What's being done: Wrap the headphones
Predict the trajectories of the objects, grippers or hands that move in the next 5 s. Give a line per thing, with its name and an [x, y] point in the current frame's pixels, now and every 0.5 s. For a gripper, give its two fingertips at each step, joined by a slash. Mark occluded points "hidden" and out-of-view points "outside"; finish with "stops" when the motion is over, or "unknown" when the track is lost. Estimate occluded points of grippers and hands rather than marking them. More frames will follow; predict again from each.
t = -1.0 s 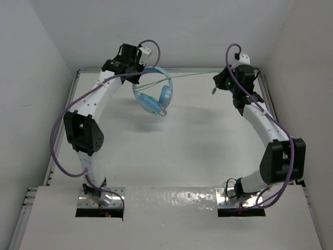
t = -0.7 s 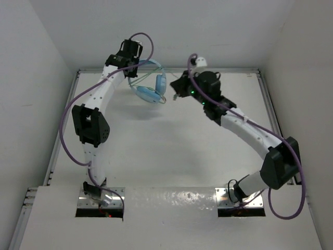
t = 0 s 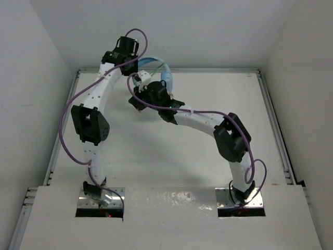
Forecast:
light blue headphones with green cable: [153, 78] [159, 77] [160, 76] [161, 76] [164, 85] [165, 87] [166, 89] [167, 90] [172, 90] [180, 84] [182, 83]
robot's left gripper: [134, 75]/[135, 75] [138, 80]/[139, 79] [139, 77]/[139, 77] [143, 80]/[143, 80] [145, 91]/[146, 90] [147, 88]/[148, 88] [146, 90]/[148, 90] [141, 84]/[151, 84] [133, 70]/[148, 70] [132, 77]/[148, 77] [134, 79]/[149, 78]
robot's right gripper: [130, 100]/[130, 100] [137, 124]/[145, 119] [152, 143]/[164, 132] [170, 121]/[178, 114] [172, 72]/[188, 68] [172, 87]/[185, 85] [179, 89]/[184, 88] [180, 90]/[185, 89] [185, 87]/[190, 87] [195, 87]/[199, 89] [188, 84]/[197, 88]

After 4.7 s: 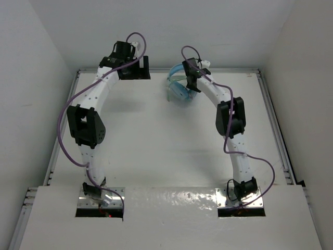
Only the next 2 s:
robot's left gripper: [133, 78]/[148, 78] [134, 79]/[149, 78] [129, 78]/[145, 78] [108, 102]/[124, 102] [106, 102]/[122, 102]
robot's right gripper: [195, 87]/[199, 89] [186, 84]/[195, 88] [198, 69]/[217, 73] [246, 121]/[261, 133] [246, 115]/[260, 127]

